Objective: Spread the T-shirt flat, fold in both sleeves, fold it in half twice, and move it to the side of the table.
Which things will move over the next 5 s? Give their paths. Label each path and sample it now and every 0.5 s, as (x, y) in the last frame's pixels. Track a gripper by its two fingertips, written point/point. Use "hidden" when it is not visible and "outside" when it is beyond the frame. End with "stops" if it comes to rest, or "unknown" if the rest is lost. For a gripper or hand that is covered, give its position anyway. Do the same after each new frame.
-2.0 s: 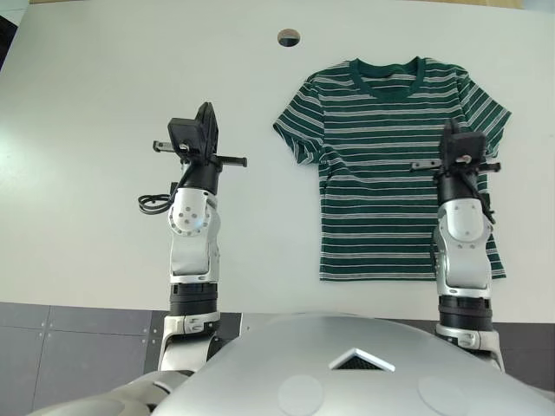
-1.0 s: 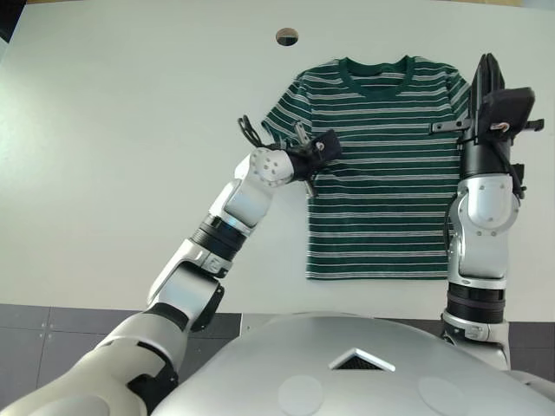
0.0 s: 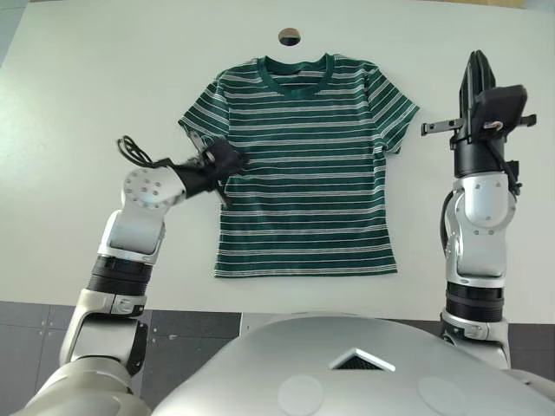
left gripper: (246, 156)/(248, 160) (178, 129)/(181, 132) (193, 120)/(200, 124) (191, 120)/(196, 125) (193, 124)/(199, 127) (198, 122)/(199, 126) (220, 85)/(222, 89) (266, 99)/(271, 105) (277, 63)/(287, 72) (273, 48)/(280, 53) (265, 51)/(270, 54)
right gripper: (474, 51)/(480, 50) (476, 62)/(481, 62) (476, 61)/(481, 60) (474, 60)/(479, 59) (466, 61)/(472, 61) (469, 61)/(474, 60) (465, 65)/(472, 64) (449, 77)/(459, 74) (411, 111)/(416, 106) (404, 113)/(409, 109) (391, 109)/(394, 105)

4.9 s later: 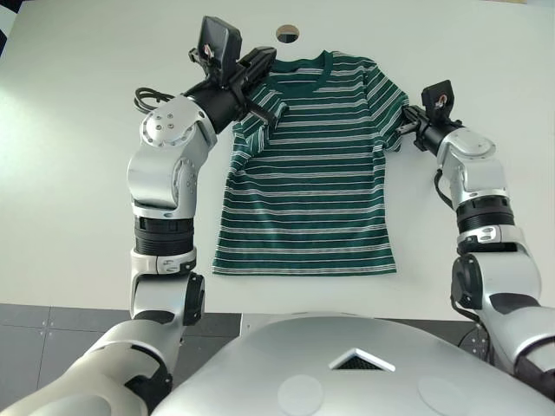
green striped T-shirt: (308, 163) (304, 167) (303, 169) (302, 171) (302, 171) (303, 171) (304, 172) (303, 176) (303, 192) (301, 187) (299, 159)
left gripper: (271, 48)/(276, 51) (243, 64)/(247, 67) (236, 107)/(238, 110) (223, 161)/(224, 168) (216, 205)/(216, 227) (234, 215)/(233, 244) (245, 233)/(242, 247) (246, 242)/(244, 246) (244, 250)/(243, 254) (233, 207)/(233, 211) (220, 136)/(221, 140)
right gripper: (402, 110)/(405, 107) (348, 103)/(351, 100) (367, 140)/(371, 120) (388, 188)/(391, 158) (399, 230)/(391, 203) (385, 240)/(373, 217) (371, 246)/(366, 237) (369, 248)/(367, 244) (381, 255)/(380, 250) (377, 211)/(376, 206) (361, 132)/(360, 127)

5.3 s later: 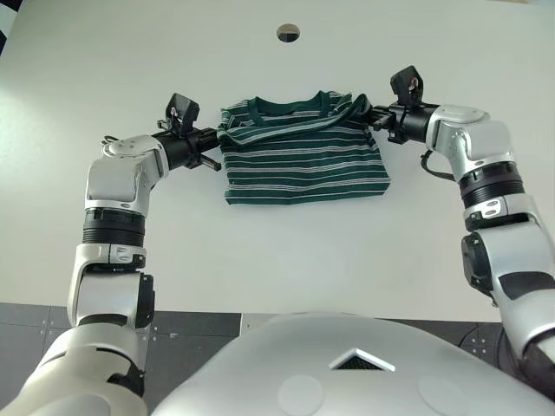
green striped T-shirt: (300, 150) (294, 145) (293, 145) (293, 145) (300, 149) (320, 177) (332, 207) (330, 204) (329, 204) (328, 207) (327, 197)
left gripper: (222, 133)/(223, 139) (215, 115)/(218, 121) (219, 103)/(224, 107) (271, 137)/(274, 140) (283, 173)/(285, 176) (278, 176)/(280, 178) (282, 165)/(284, 172) (256, 193)/(255, 211) (271, 223)/(265, 247) (287, 241)/(277, 257) (281, 223)/(275, 236)
right gripper: (362, 118)/(362, 113) (371, 110)/(373, 105) (368, 94)/(371, 90) (341, 113)/(342, 109) (351, 138)/(352, 135) (373, 202)/(372, 198) (364, 251)/(363, 244) (401, 246)/(395, 229) (385, 259)/(372, 240) (369, 262)/(358, 251) (374, 246)/(369, 235)

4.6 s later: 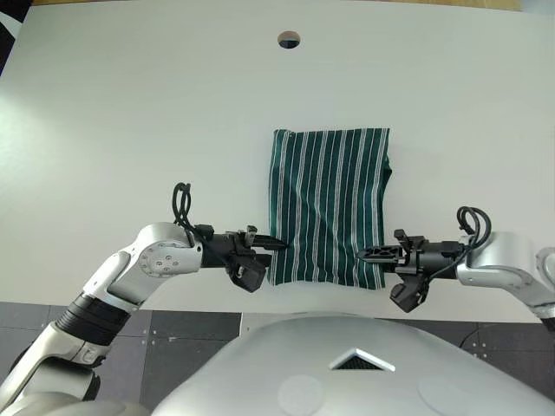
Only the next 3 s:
green striped T-shirt: (328, 207) (327, 195) (331, 179) (333, 166) (334, 162) (334, 162) (340, 154)
left gripper: (289, 245)/(278, 259) (279, 217)/(275, 231) (277, 172)/(277, 180) (279, 143)/(284, 151) (296, 144)/(302, 156) (278, 113)/(282, 119) (245, 64)/(249, 68)
right gripper: (367, 263)/(356, 254) (376, 242)/(373, 230) (384, 199)/(384, 189) (377, 158)/(383, 149) (390, 101)/(405, 90) (348, 113)/(357, 106) (314, 151)/(317, 147)

